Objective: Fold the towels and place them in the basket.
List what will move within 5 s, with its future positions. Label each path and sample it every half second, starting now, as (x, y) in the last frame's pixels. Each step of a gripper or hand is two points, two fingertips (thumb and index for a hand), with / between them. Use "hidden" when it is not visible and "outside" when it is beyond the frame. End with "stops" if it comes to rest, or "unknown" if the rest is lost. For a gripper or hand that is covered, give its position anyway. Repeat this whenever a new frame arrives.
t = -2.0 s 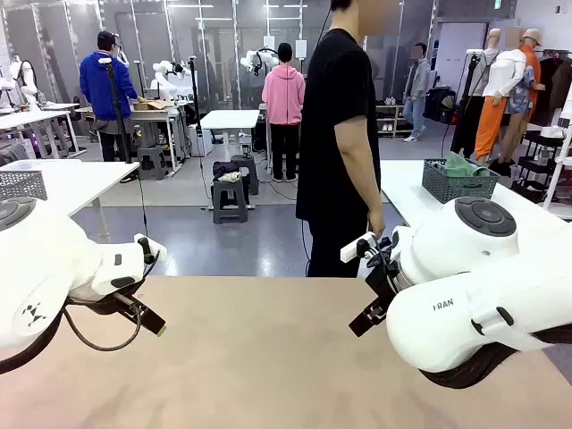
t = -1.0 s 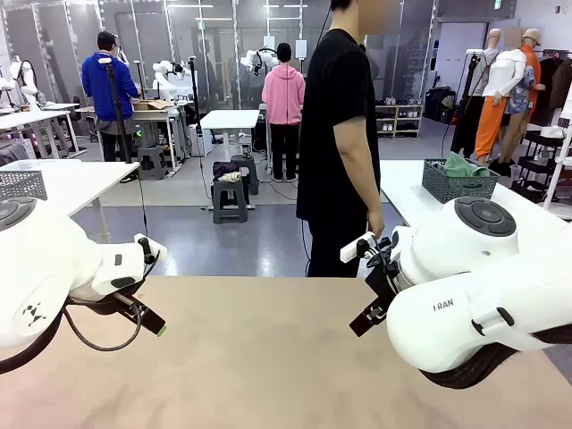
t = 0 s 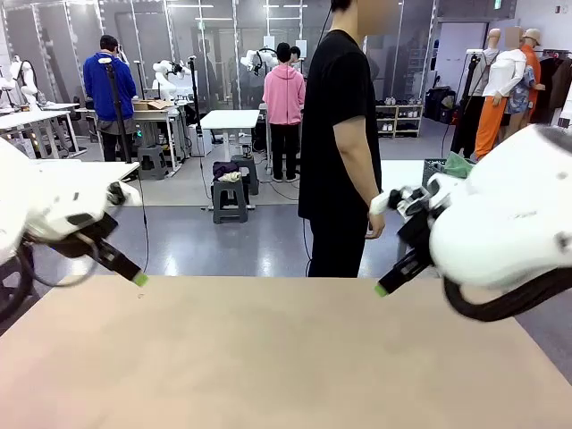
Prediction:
dark gray perforated basket: (459, 181) (459, 181) (459, 181) (459, 181) (459, 181) (459, 181) (459, 181) (459, 181) (459, 181) (453, 179) (441, 172)
green towel: (463, 169) (463, 169) (463, 169) (463, 169) (463, 169) (463, 169) (463, 169) (463, 169) (463, 169) (457, 166) (445, 158)
hand on the left: (378, 233)/(366, 238) (378, 233)/(366, 237) (378, 232)/(366, 236) (377, 231)/(365, 234) (374, 226)/(362, 231) (373, 221)/(360, 225) (397, 203)/(386, 210) (442, 188)/(434, 198) (461, 177)/(457, 187) (448, 172)/(453, 185) (436, 163)/(441, 176)
robot's left gripper: (144, 285)/(120, 267) (85, 232)/(70, 218) (37, 201)/(32, 190) outside outside outside outside outside (7, 112)/(11, 102) (19, 116)/(22, 107) (18, 115)/(20, 106)
robot's right gripper: (403, 272)/(377, 292) (475, 220)/(453, 236) (543, 192)/(528, 206) (568, 191)/(557, 207) outside outside outside outside stops

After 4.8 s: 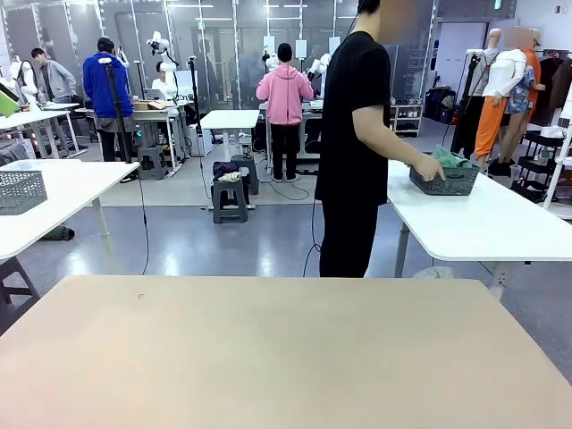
dark gray perforated basket: (444, 175) (437, 168) (432, 157) (439, 133) (446, 112) (452, 118) (467, 176) (502, 210) (519, 213) (529, 215) (529, 215)
green towel: (449, 161) (441, 154) (434, 152) (434, 164) (436, 174) (443, 177) stops
hand on the left: (439, 166)/(444, 180) (432, 158)/(437, 171) (429, 149)/(435, 159) (441, 133)/(449, 136) (451, 119)/(462, 115) (457, 120)/(468, 117) (457, 164)/(465, 173) (429, 205)/(430, 217) (378, 229)/(374, 241) (356, 241)/(346, 251) (368, 235)/(354, 244)
hand on the right: outside outside outside outside outside outside outside (452, 178)/(450, 190) (441, 177)/(443, 190) (427, 171)/(430, 182) (416, 154)/(419, 163)
robot's left gripper: (18, 115)/(20, 106) (18, 115)/(21, 106) (12, 113)/(14, 105) outside outside outside outside outside outside outside outside

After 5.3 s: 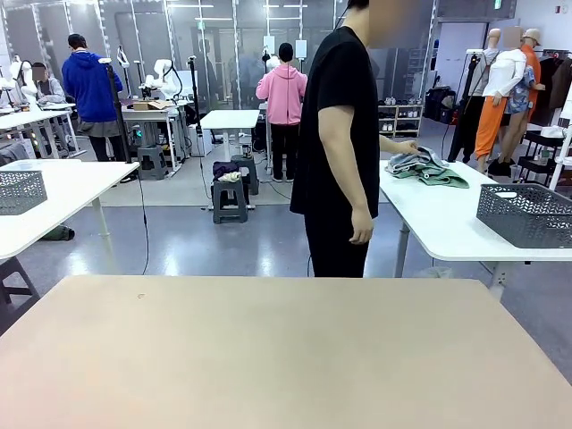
light blue towel: (415, 159) (414, 157) (427, 164) (314, 219) (264, 238) (264, 232) (257, 311) (253, 365) (254, 362) (256, 356) (256, 356)
hand on the left: (368, 232)/(355, 242) (366, 231)/(351, 241) (408, 175)/(407, 184) (323, 189)/(318, 205) (247, 194)/(246, 203) (210, 181)/(210, 192) (179, 206)/(174, 220) (194, 291)/(190, 305) (201, 295)/(199, 309) (207, 284)/(207, 297) (223, 253)/(230, 265)
hand on the right: (416, 145)/(423, 153) (427, 140)/(424, 148) (429, 125)/(424, 132) (341, 164)/(344, 176) (314, 207)/(313, 217) (327, 209)/(322, 218) (339, 214)/(335, 227) (327, 298)/(324, 314) (322, 299)/(321, 315) (327, 288)/(330, 303) (355, 260)/(373, 270)

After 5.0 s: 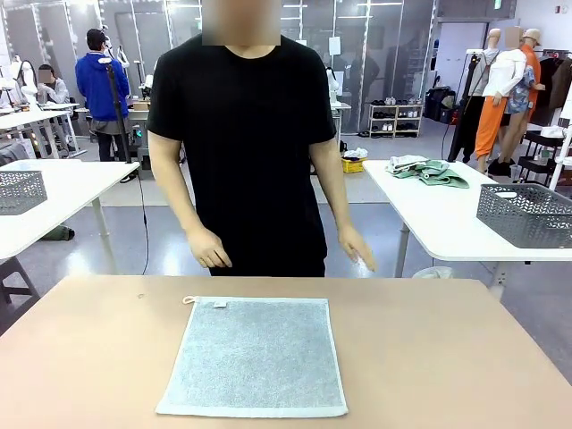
green towel: (420, 170) (420, 170) (420, 170) (420, 170) hidden hidden hidden hidden (411, 148) (406, 160) (401, 171)
hand on the left: (223, 253)/(230, 265) (209, 273)/(201, 284) (259, 273)/(250, 283) (296, 256)/(283, 265) (343, 232)/(329, 240) (347, 229)/(333, 237) (356, 200)/(348, 208) (381, 177)/(377, 186) (427, 162)/(426, 173) (424, 164)/(420, 178) (422, 166)/(416, 182)
hand on the right: (355, 260)/(373, 270) (340, 243)/(349, 253) (349, 218)/(356, 224) (380, 178)/(388, 185) outside outside outside outside (415, 114)/(414, 122) (412, 122)/(409, 131) (409, 132)/(405, 141)
robot's left gripper: outside outside outside (66, 202)/(89, 174) (96, 276)/(117, 234) (98, 278)/(119, 237) (113, 296)/(133, 253) (134, 359)/(151, 314) (151, 413)/(165, 363) (157, 421)/(170, 373) (164, 414)/(177, 366)
robot's right gripper: outside outside (568, 103)/(570, 125) (418, 182)/(422, 214) (380, 234)/(384, 269) (380, 234)/(384, 269) (370, 244)/(374, 280) (352, 301)/(354, 339) (336, 344)/(335, 385) (337, 363)/(335, 408) (332, 380)/(332, 427)

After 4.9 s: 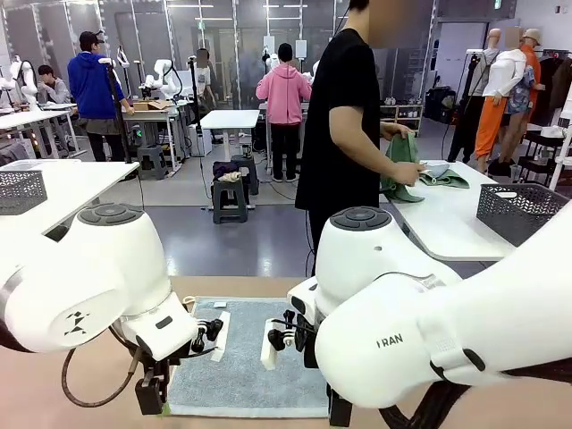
green towel: (401, 169) (401, 179) (440, 157) (470, 157) (434, 198) (425, 198) (426, 196) (428, 197) (428, 198) (425, 194) (421, 184)
hand on the left: (422, 166)/(415, 182) (425, 167)/(420, 180) (464, 130)/(464, 142) (463, 135)/(462, 147) (422, 197)/(418, 210) (417, 196)/(413, 210) (443, 187)/(437, 203) (458, 192)/(451, 206) (463, 198)/(457, 210) (454, 200)/(448, 211) (430, 197)/(424, 208)
hand on the right: (409, 130)/(405, 138) (406, 142)/(404, 153) (437, 114)/(436, 124) (437, 110)/(437, 119) outside outside outside outside (405, 173)/(409, 179) (409, 171)/(413, 178) (411, 156)/(418, 162)
robot's left gripper: (162, 415)/(175, 368) (163, 414)/(177, 366) (163, 415)/(176, 368) (158, 427)/(173, 382) outside/(176, 385) outside/(177, 393) outside/(175, 395) outside/(176, 393) (164, 424)/(174, 395) (168, 415)/(172, 404) (169, 408)/(169, 406)
robot's right gripper: (333, 379)/(333, 426) (332, 380)/(332, 427) (332, 380)/(333, 427) (331, 384)/outside (333, 397)/outside (335, 399)/outside (334, 395)/outside (334, 398)/outside (335, 401)/outside (335, 410)/(336, 422) (335, 413)/(336, 417)

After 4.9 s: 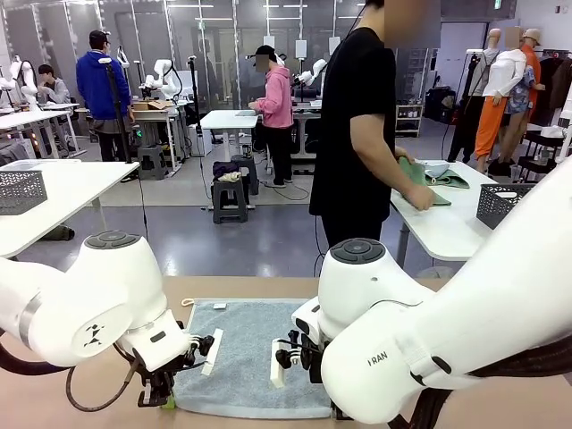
light blue towel: (256, 357) (256, 357) (256, 357) (256, 354) (256, 343) (256, 330) (256, 329) (256, 327) (256, 325) stops
green towel: (420, 185) (424, 181) (425, 195) (424, 195) (424, 195) (428, 200) (436, 210) (444, 218) (453, 226) (456, 230) (456, 230)
hand on the left: (433, 198)/(426, 208) (421, 195)/(414, 206) (412, 202)/(403, 213) (422, 200)/(414, 210) (432, 197)/(425, 208) (438, 197)/(437, 207) (435, 204)/(436, 213) (425, 213)/(421, 222) (416, 222)/(406, 231) (408, 232)/(395, 241) (400, 243)/(386, 251)
hand on the right: (408, 156)/(414, 163) (425, 158)/(434, 162) (427, 194)/(442, 197) (421, 185)/(430, 190) (416, 180)/(424, 186) outside outside outside outside outside outside
robot's left gripper: (169, 409)/(170, 405) (169, 408)/(169, 406) (169, 408)/(169, 406) (169, 407)/(170, 405) (171, 368)/(172, 366) (170, 346)/(170, 345) (170, 347)/(170, 346) (176, 328)/(176, 327) (185, 307)/(185, 306) (195, 295)/(195, 294) (198, 294)/(199, 293)
robot's right gripper: (335, 415)/(336, 416) (335, 414)/(335, 416) (335, 414)/(335, 416) (335, 413)/(335, 415) (336, 373)/(336, 375) (336, 347)/(336, 349) (336, 349)/(337, 351) (336, 324)/(336, 325) (326, 298)/(326, 299) stops

